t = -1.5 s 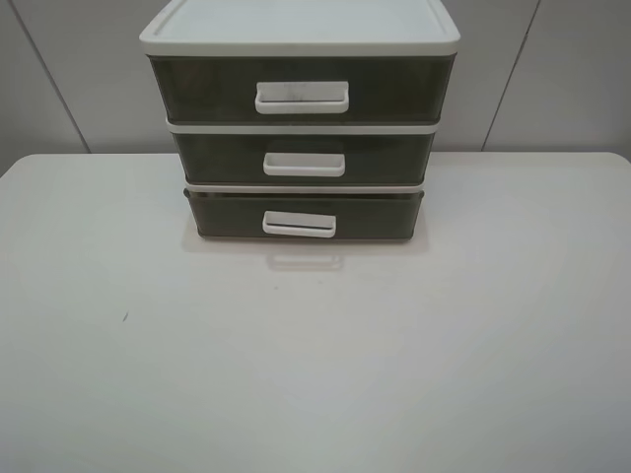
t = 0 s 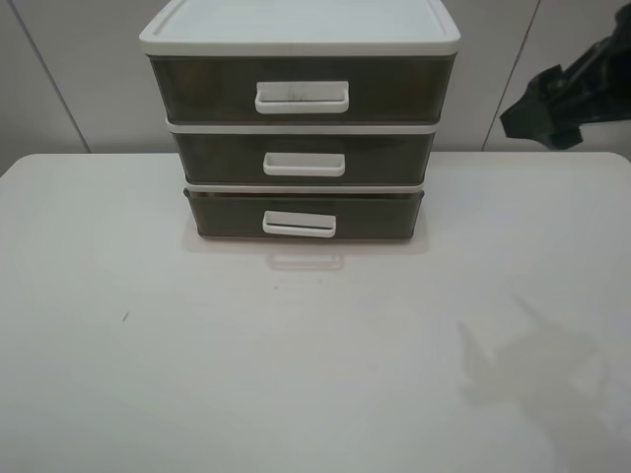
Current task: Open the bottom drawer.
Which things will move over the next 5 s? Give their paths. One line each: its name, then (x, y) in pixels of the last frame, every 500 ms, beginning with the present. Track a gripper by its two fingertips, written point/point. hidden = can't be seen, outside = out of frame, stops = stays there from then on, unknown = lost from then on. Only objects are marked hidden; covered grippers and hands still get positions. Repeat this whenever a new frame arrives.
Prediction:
black robot gripper: (555, 68)/(502, 118) (462, 134)/(437, 199) (370, 199)/(373, 279) (349, 202)/(353, 272) (329, 204)/(333, 265) (312, 207)/(315, 261) (307, 210)/(306, 262) (301, 207)/(299, 257) (300, 214)/(299, 249) (300, 229)/(300, 238) (300, 238)/(300, 247)

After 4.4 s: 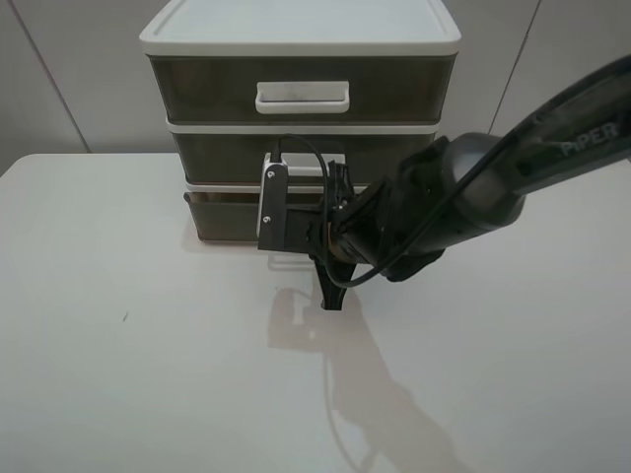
smoky plastic drawer with white handle: (304, 213) (303, 218) (303, 232) (303, 237) stops
black robot gripper: (301, 228)/(301, 236) (300, 233)/(300, 242) (302, 252)/(302, 261) (312, 242)/(307, 269) (309, 228)/(305, 274) (327, 210)/(303, 266) (448, 121)/(395, 182) (619, 66)/(559, 108) outside outside outside

